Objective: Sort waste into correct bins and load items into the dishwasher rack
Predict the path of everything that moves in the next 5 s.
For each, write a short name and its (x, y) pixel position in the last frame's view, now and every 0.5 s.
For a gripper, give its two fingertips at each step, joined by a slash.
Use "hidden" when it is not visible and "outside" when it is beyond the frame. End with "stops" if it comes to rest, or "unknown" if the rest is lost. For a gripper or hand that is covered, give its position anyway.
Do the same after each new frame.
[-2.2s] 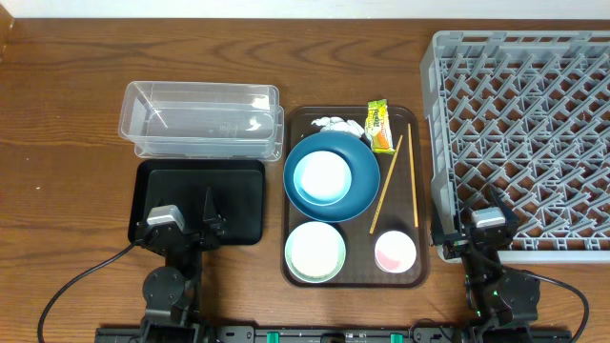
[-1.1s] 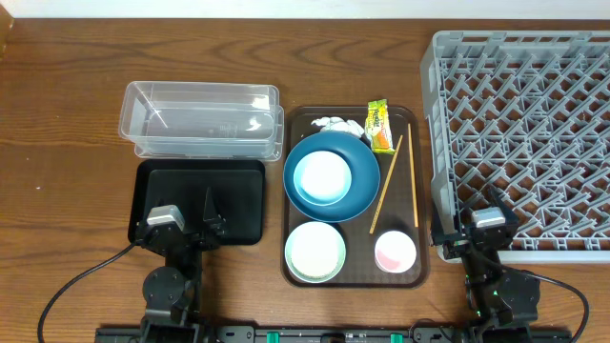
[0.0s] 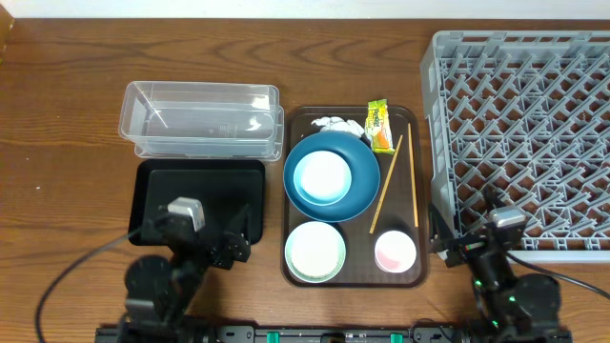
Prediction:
pink cup: (395, 252) (395, 252) (395, 252) (391, 252) (381, 252) (355, 197) (347, 177) (351, 182) (379, 193) (444, 213) (510, 232)
robot's left gripper: (207, 197)/(253, 209) (233, 165)/(277, 171) (311, 210)/(353, 236) (370, 236)/(398, 258) (371, 242)/(372, 242) (326, 172)/(327, 172) (336, 181)/(336, 181) (337, 182)/(338, 182) (331, 179)/(337, 180) (301, 181)/(315, 176) (295, 186)/(312, 181)
robot's right gripper: (430, 204)/(481, 193) (423, 198)/(471, 194) (431, 186)/(477, 195) (447, 191)/(491, 211) (447, 195)/(492, 214) (394, 203)/(421, 180) (364, 218)/(373, 176) (350, 210)/(357, 172) (359, 203)/(367, 182) (488, 205)/(517, 215) (500, 223)/(530, 239)

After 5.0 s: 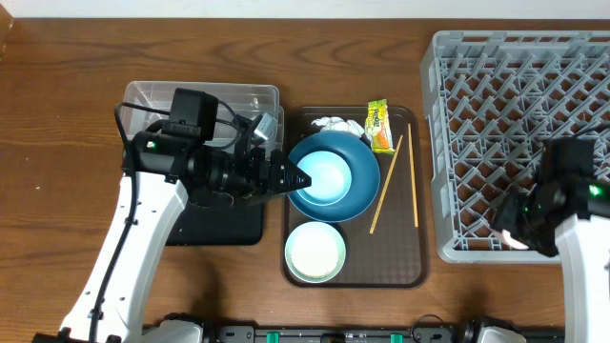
light blue bowl: (322, 177) (322, 177) (322, 177) (323, 178) (386, 163) (490, 132) (575, 109) (566, 118) (534, 127) (526, 130) (526, 130)
robot's left gripper: (295, 186)/(312, 181) (294, 189)/(312, 184) (226, 198)/(258, 192) (175, 215)/(222, 204) stops
robot's right gripper: (500, 223)/(530, 239) (474, 191)/(510, 210) (377, 174)/(406, 171) (336, 181)/(354, 179) (368, 164)/(368, 164) (566, 150)/(566, 150) outside (580, 123)/(583, 123) (511, 116)/(545, 108) (417, 116)/(458, 103) (360, 164)/(385, 164)

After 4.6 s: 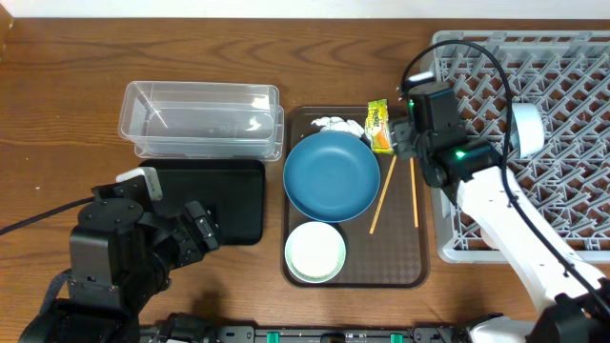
dark blue plate: (332, 176) (334, 171) (335, 165) (512, 88) (587, 95) (595, 103) (595, 107) (596, 97) (594, 105) (600, 109) (594, 114)
robot's right gripper: (397, 125)/(433, 116) (359, 171)/(380, 172) (381, 165)/(381, 165) (559, 122)/(559, 122) outside outside outside outside outside outside outside

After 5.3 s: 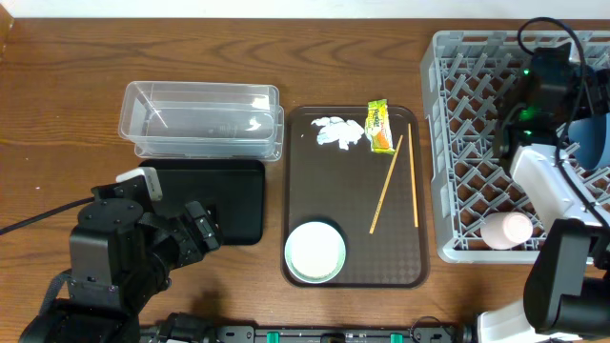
wooden chopstick: (386, 185) (386, 185) (386, 185) (387, 186) (393, 184) (421, 144) (472, 105) (464, 117) (456, 129) (453, 134) (453, 134)
wooden chopstick: (413, 175) (413, 175) (413, 175) (413, 175) (413, 175) (413, 175) (413, 175) (413, 175) (413, 175) (420, 164) (433, 141)
robot's right gripper: (592, 95)/outside (511, 84)/(560, 72) (387, 156)/(417, 153) (373, 186)/(394, 191) (388, 201)/(388, 201) (420, 158)/(420, 158) (472, 127)/(472, 127) (429, 151)/(451, 148) (393, 187)/(409, 185) (403, 189)/(409, 188) (398, 193)/(398, 193)

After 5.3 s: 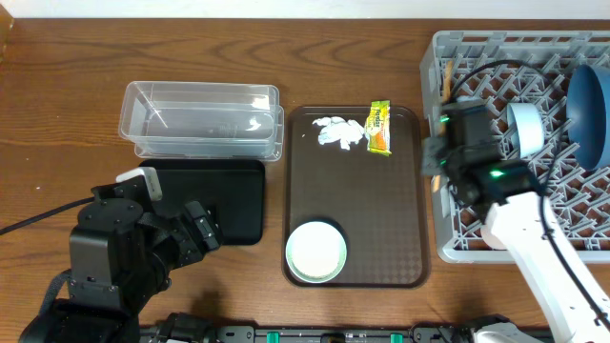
wooden chopstick: (442, 127) (458, 115) (453, 124) (450, 132) stops
robot's left gripper: (173, 213)/(220, 200) (173, 213)/(220, 200) (173, 213)/(220, 200) (173, 213)/(220, 200) (173, 213)/(220, 200) (173, 213)/(220, 200) (173, 213)/(220, 200) (173, 213)/(220, 200) (173, 213)/(220, 200) (219, 200)/(264, 191) (308, 222)/(348, 231)
robot's right gripper: (440, 145)/(440, 145) (456, 135)/(457, 135) (432, 136)/(467, 130) (401, 179)/(446, 159) (412, 204)/(459, 184) (455, 225)/(514, 216) (437, 213)/(488, 205) (439, 200)/(492, 190) stops

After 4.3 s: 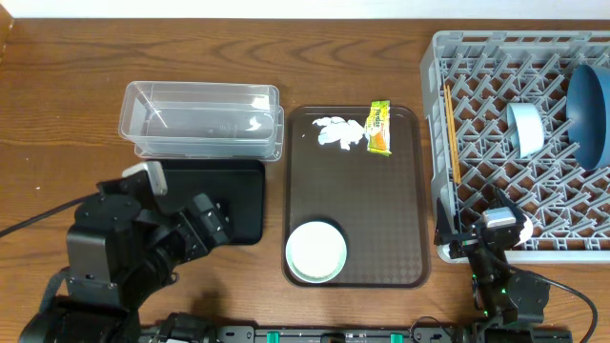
mint green bowl: (315, 252) (316, 252) (316, 252) (319, 247) (315, 239) (293, 216) (251, 187) (227, 182) (217, 180) stops
white rice: (315, 251) (316, 251) (316, 251) (319, 249) hidden hidden (248, 191) (214, 200) (203, 212) stops
robot's left gripper: (188, 206)/(237, 192) (280, 206)/(326, 214) (340, 236)/(369, 241) (346, 235)/(359, 237) (350, 243)/(351, 243) (347, 225)/(348, 225) (271, 166)/(272, 166) (235, 167)/(236, 167) (220, 173)/(220, 173) stops

